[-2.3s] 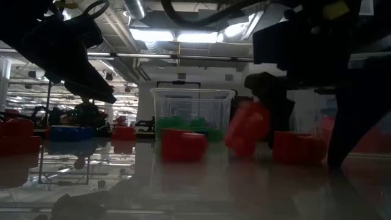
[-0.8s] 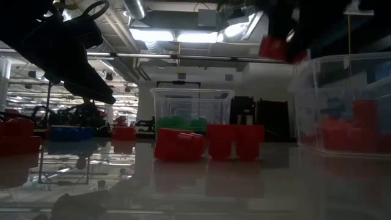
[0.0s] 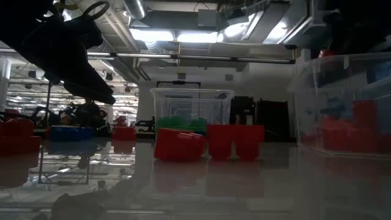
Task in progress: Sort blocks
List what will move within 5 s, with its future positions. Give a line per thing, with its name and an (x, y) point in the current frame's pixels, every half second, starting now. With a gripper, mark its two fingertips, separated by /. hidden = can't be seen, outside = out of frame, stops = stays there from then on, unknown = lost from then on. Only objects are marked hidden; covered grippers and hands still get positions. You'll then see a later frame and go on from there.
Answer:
red block: (332, 54) (335, 119) (337, 127) (338, 129) stops
red block: (235, 141) (235, 141) (235, 141) (235, 141) (235, 141) (235, 141) (239, 120) (249, 67) (283, 47) (321, 68) (340, 119)
red block: (365, 119) (368, 118) (351, 120) (358, 127) (360, 130) stops
robot's right gripper: (335, 68)/(326, 64) (340, 72)/(322, 66) (275, 29)/(259, 32) (239, 54)/(221, 61) (242, 124)/(223, 119) (241, 153)/(222, 141) (235, 153)/(227, 148) (240, 81)/(232, 81) (280, 41)/(276, 41) (331, 71)/(324, 68) (338, 82)/(325, 76)

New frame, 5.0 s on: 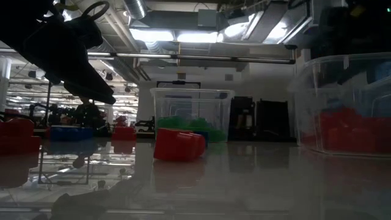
red block: (340, 119) (343, 123) (343, 123) (343, 123) (343, 123) (343, 123) (343, 123) (343, 123) (346, 124) stops
red block: (180, 145) (180, 145) (180, 145) (180, 145) (181, 144) (186, 142) (243, 106) (301, 71) (332, 118) (332, 125) (332, 125)
robot's left gripper: (115, 101)/(112, 95) (115, 101)/(112, 94) (115, 101)/(112, 94) (115, 101)/(112, 94) (114, 102)/(112, 95) (114, 102)/(112, 95) (115, 101)/(112, 94) (115, 101)/(112, 94) (118, 97)/(115, 90) (131, 80)/(127, 73) (131, 51)/(120, 48)
robot's right gripper: (338, 82)/(325, 76) (264, 21)/(251, 27) (214, 71)/(189, 61) (197, 125)/(160, 107) (195, 161)/(155, 142) (181, 155)/(165, 145) (228, 75)/(212, 72) (295, 43)/(285, 42) (339, 89)/(325, 84) (287, 38)/(275, 38) (239, 38)/(224, 30)

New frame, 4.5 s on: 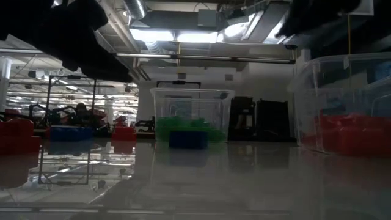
red block: (17, 138) (17, 138) (17, 138) (17, 138) (17, 138) (18, 137) (42, 131) (103, 114) (158, 21) (164, 2) (165, 2)
robot's left gripper: (131, 80)/(127, 73) (131, 51)/(120, 48) (70, 77)/(67, 68) (35, 106)/(36, 93) (24, 135)/(24, 130) (26, 138)/(22, 135) (51, 133)/(47, 131) (123, 109)/(117, 108) (167, 17)/(166, 12) outside outside
robot's right gripper: (287, 38)/(275, 38) (239, 38)/(224, 30) (207, 53)/(199, 36) (206, 50)/(198, 33) (206, 51)/(198, 34) (206, 50)/(198, 33) (206, 49)/(198, 33) (206, 50)/(198, 33) (197, 40)/(194, 25) (180, 11)/(179, 19) outside

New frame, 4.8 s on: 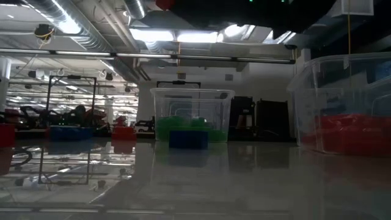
red block: (165, 2) (164, 1) (178, 6) (236, 25) (314, 62) (320, 114) (314, 128) stops
red block: (5, 136) (5, 136) (5, 136) (5, 136) (5, 136) (5, 136) (5, 136) (5, 136) (5, 136) (29, 126) (52, 116)
robot's left gripper: outside outside outside (124, 48)/(116, 38) (111, 86)/(106, 82) (112, 88)/(108, 83) (36, 115)/(26, 106) outside outside outside outside/(3, 154)
robot's right gripper: outside/(162, 2) outside outside (226, 26)/(225, 25) (307, 69)/(305, 66) (320, 84)/(313, 77) (308, 81)/(301, 72) (307, 83)/(300, 73) (312, 90)/(303, 79) (308, 88)/(299, 78) (303, 77)/(294, 69)

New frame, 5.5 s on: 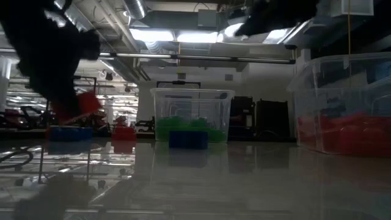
red block: (76, 106) (106, 73) (124, 53) (121, 55) (120, 65) (182, 35) (271, 31) (322, 70) (333, 106) (334, 119) (334, 119)
robot's left gripper: (78, 118)/(80, 114) (132, 71)/(128, 61) (133, 69)/(129, 59) (130, 70)/(125, 59) (132, 71)/(126, 57) (121, 56)/(115, 42) (121, 64)/(119, 56) (125, 67)/(123, 60) (128, 73)/(129, 69) (127, 102)/(131, 102) (128, 120)/(127, 123)
robot's right gripper: (246, 36)/(235, 36) (174, 46)/(165, 32) (135, 57)/(125, 28) (126, 66)/(112, 41) (126, 71)/(120, 58) (179, 48)/(172, 38) (274, 32)/(268, 27) (322, 65)/(317, 60) (314, 64)/(304, 58) (269, 44)/(260, 32) (266, 59)/(256, 43)

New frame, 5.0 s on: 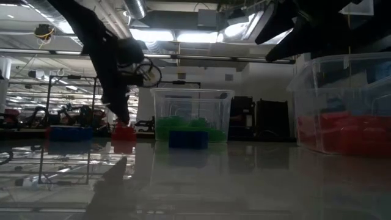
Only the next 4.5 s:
red block: (124, 134) (117, 134) (110, 133) (137, 84) (166, 18) (182, 8) (186, 7) (212, 8) (279, 35) (330, 78)
robot's left gripper: (128, 120)/(127, 123) (124, 138)/(121, 142) (119, 137)/(118, 139) (147, 92)/(147, 91) (180, 2)/outside outside outside (171, 11)/outside (119, 61)/(123, 60) (95, 82)/(101, 85)
robot's right gripper: (266, 59)/(256, 43) (265, 71)/(253, 52) (264, 71)/(253, 52) (255, 63)/(246, 46) (199, 40)/(203, 36) (172, 4)/(181, 10) outside/(177, 1) (192, 5)/(195, 5) (272, 45)/(272, 42) (332, 83)/(330, 80)

